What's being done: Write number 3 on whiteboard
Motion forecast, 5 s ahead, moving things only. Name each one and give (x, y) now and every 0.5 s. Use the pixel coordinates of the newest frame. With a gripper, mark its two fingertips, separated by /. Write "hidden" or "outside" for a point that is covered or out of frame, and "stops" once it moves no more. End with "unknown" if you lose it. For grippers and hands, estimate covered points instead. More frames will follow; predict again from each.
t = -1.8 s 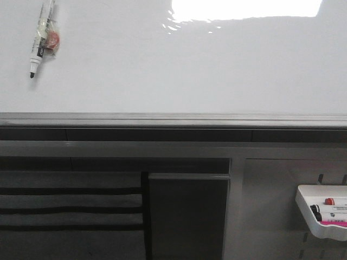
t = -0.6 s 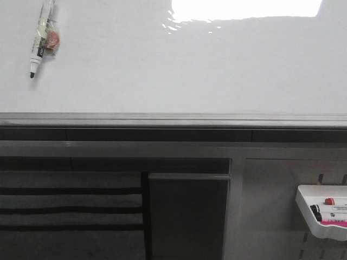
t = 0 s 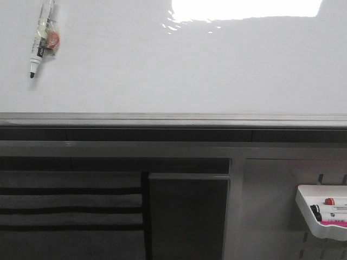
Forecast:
black marker with taped red magnet: (43, 35) (43, 35) (43, 35) (43, 35) (43, 35) (43, 35) (43, 35) (32, 24) (14, 6) (34, 4) (57, 3)
left gripper: outside outside outside outside outside (25, 24)/(36, 43) (44, 30)/(49, 48) (41, 29)/(40, 36) (13, 18)/(10, 12) (19, 25)/(14, 12) (43, 26)/(35, 11)
right gripper: outside outside outside outside (333, 58)/(346, 60) (271, 50)/(301, 54) (230, 49)/(271, 53) (237, 44)/(279, 49) (249, 32)/(290, 38) (251, 10)/(284, 27) outside

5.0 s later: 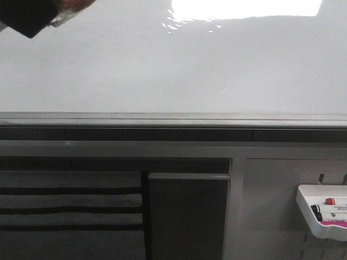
black marker with taped red magnet: (57, 3) (59, 3) (59, 3) (59, 4) hidden (326, 39) (315, 32) (218, 10) (214, 32) (209, 55) (181, 51)
right gripper: outside outside outside outside outside (337, 27)/(346, 34) (323, 23)/(336, 28) (230, 0)/(240, 0) (220, 23)/(231, 23) (209, 45)/(222, 47) (180, 41)/(196, 43)

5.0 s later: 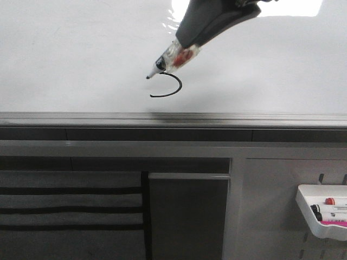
black marker with taped red magnet: (181, 51) (235, 11) (232, 4) (202, 3) (169, 3) (173, 2) (172, 2) (171, 2) (78, 6) (43, 32) (41, 35)
left gripper: outside outside outside outside (159, 29)/(157, 5) (158, 26)/(156, 4) (160, 21)/(156, 2) (160, 19)/(157, 1) (78, 31)/(70, 15) (56, 53)/(44, 61) (63, 41)/(55, 62)
right gripper: (180, 41)/(196, 43) (244, 0)/(261, 0) outside outside outside outside outside outside outside outside outside

